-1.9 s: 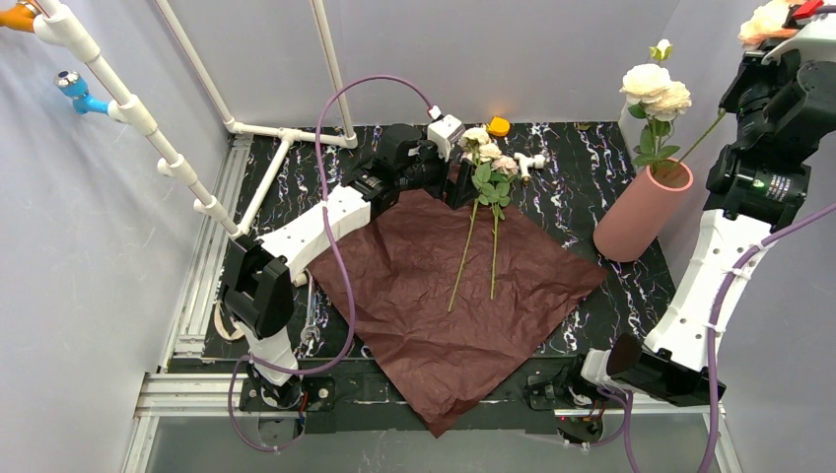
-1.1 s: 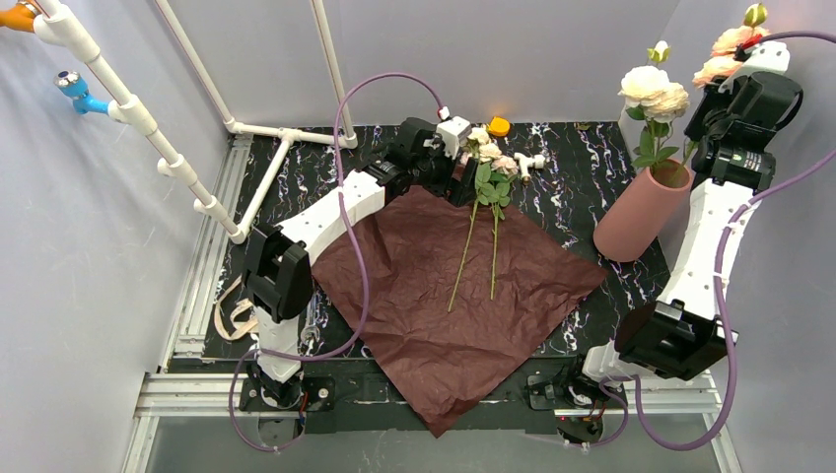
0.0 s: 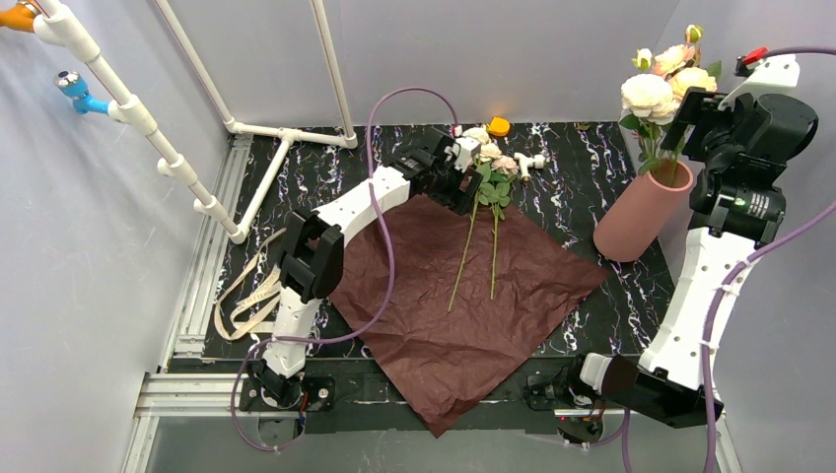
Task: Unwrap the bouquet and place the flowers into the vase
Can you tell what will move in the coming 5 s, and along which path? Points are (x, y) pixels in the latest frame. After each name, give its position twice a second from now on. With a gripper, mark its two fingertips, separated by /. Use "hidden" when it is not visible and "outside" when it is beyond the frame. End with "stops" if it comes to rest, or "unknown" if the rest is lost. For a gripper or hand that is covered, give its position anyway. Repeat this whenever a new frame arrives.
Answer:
white rose stem: (470, 212) (467, 211) (463, 211) (461, 189) (449, 144) (440, 112) (443, 105) (454, 107) (510, 93) (710, 98) (743, 94)
robot's left gripper: (449, 194)/(471, 210) (463, 210)/(481, 228) (458, 217)/(468, 228) (461, 199)/(461, 199) (440, 145)/(440, 145) (434, 109)/(434, 109) (443, 111)/(443, 111) (442, 113)/(456, 123) (432, 129)/(463, 150) (426, 163)/(456, 180) (425, 167)/(455, 185)
robot's right gripper: (675, 119)/(726, 127) (626, 137)/(669, 138) (588, 152)/(621, 150) (531, 162)/(558, 153) (494, 141)/(520, 134) (456, 79)/(484, 86) (449, 48)/(468, 58) (475, 48)/(476, 48) (531, 37)/(531, 37) (653, 72)/(655, 72) (796, 45)/(798, 46)

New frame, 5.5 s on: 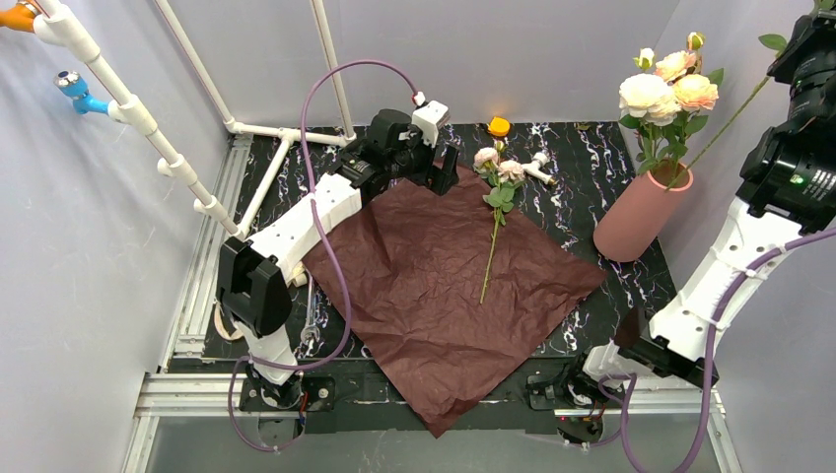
peach rose stem: (684, 101) (684, 101) (684, 101) (684, 93) (682, 87) (685, 102) (705, 140) (693, 118) (692, 115) stops
white rose stem: (755, 89) (747, 81) (742, 83) (739, 81) (736, 79) (736, 83) (739, 90) (734, 91) (706, 95) (677, 99) (673, 99)
white rose stem: (650, 114) (650, 114) (650, 114) (653, 106) (652, 99) (653, 109) (678, 154) (657, 124) stops
robot's left gripper: (430, 158)/(458, 179) (433, 158)/(461, 178) (434, 153)/(462, 173) (433, 157)/(461, 176) (432, 166)/(460, 184) (433, 162)/(461, 181) (433, 163)/(461, 182) (432, 163)/(460, 182) (432, 163)/(460, 182) (438, 167)/(465, 185) (467, 200)/(488, 224)
robot's right gripper: (820, 11)/(822, 11) outside (806, 4)/(808, 4) (777, 24)/(779, 24) (733, 65)/(734, 65) (745, 58)/(746, 58) (743, 65)/(744, 66) (728, 85)/(730, 85) (679, 135)/(700, 138) (681, 119)/(723, 125) (694, 72)/(750, 76)

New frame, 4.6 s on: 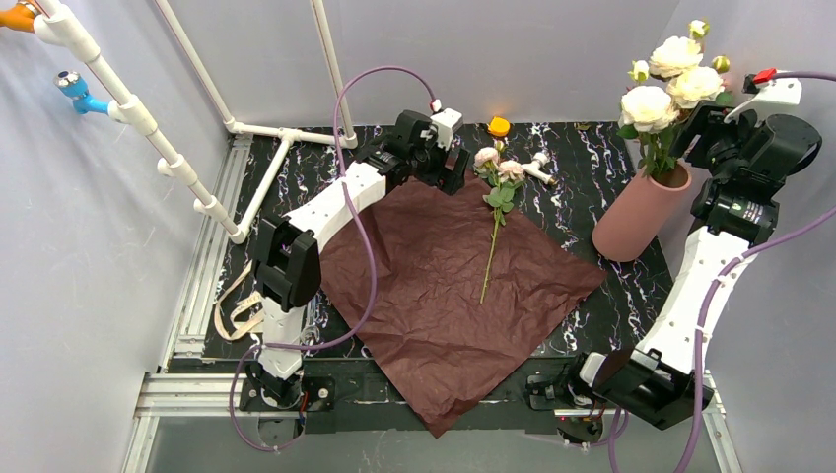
pink rose stem: (498, 220) (498, 220) (498, 220) (495, 220) (486, 210) (480, 195) (457, 163) (430, 128) (428, 115) (441, 113) (540, 101)
robot's left gripper: (437, 165)/(464, 184) (463, 194)/(484, 217) (481, 219)/(500, 242) (481, 210)/(497, 229) (479, 221)/(479, 221) (474, 200)/(474, 200) (428, 140)/(428, 140) (410, 131)/(410, 131) (427, 140)/(427, 140) (422, 139)/(444, 156) (433, 151)/(459, 169)
robot's right gripper: (678, 123)/(718, 130) (692, 80)/(745, 85) (680, 67)/(735, 70) (678, 68)/(731, 71) (682, 37)/(732, 38) (569, 26)/(611, 16) (452, 64)/(486, 46) (429, 79)/(457, 74) (422, 81)/(437, 82) (439, 76)/(441, 76) (554, 68)/(557, 67)

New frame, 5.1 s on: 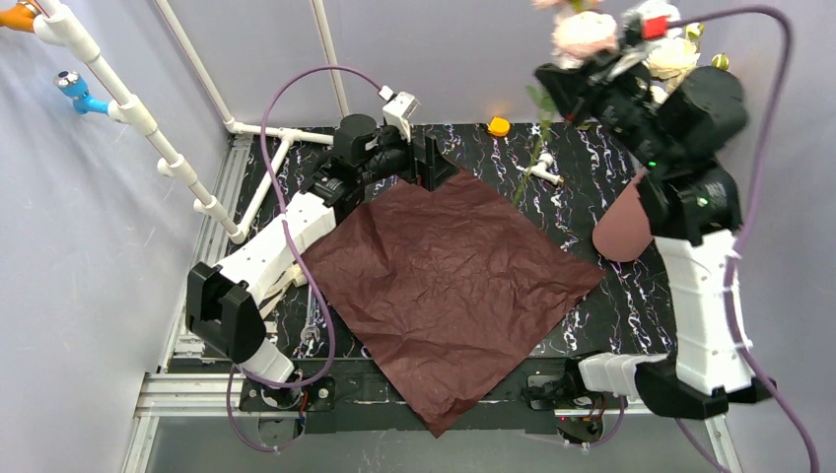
pink rose stem: (555, 99) (700, 104) (738, 90) (740, 90) (739, 91) (734, 92) (729, 94) (718, 122) (711, 130) stops
robot's left gripper: (432, 151)/(458, 169) (435, 166)/(460, 182) (433, 171)/(459, 187) (432, 167)/(457, 185) (437, 160)/(463, 177) (435, 162)/(461, 179) (434, 162)/(461, 178) (434, 162)/(460, 179) (432, 165)/(458, 181) (422, 178)/(449, 196) (397, 195)/(427, 211)
robot's right gripper: (537, 68)/(539, 67) (683, 83)/(687, 82) (776, 41)/(780, 42) (771, 27)/(775, 28) (782, 10)/(786, 10) (727, 74)/(730, 74) (719, 94)/(739, 99) (690, 124)/(741, 137) (662, 157)/(716, 167) (632, 192)/(684, 196) (584, 246)/(622, 236)

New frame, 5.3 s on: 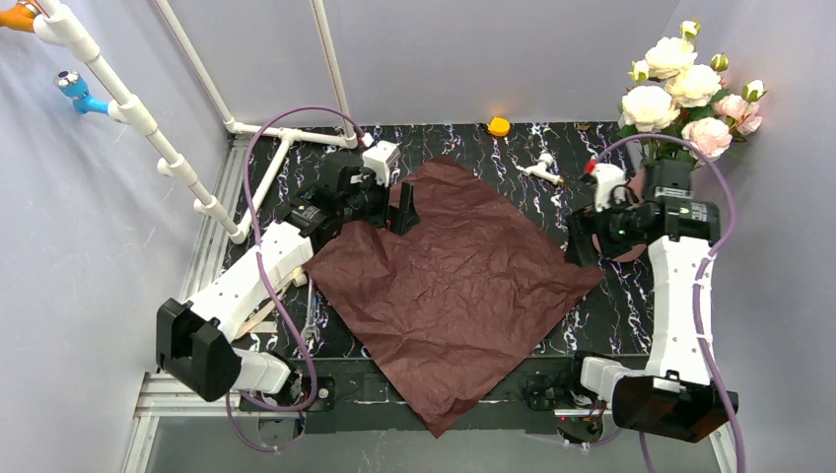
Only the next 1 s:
robot's left gripper: (389, 203)/(419, 219) (335, 228)/(368, 246) (274, 244)/(314, 257)
robot's right gripper: (565, 257)/(599, 242) (518, 261)/(544, 231) (509, 238)/(539, 212)

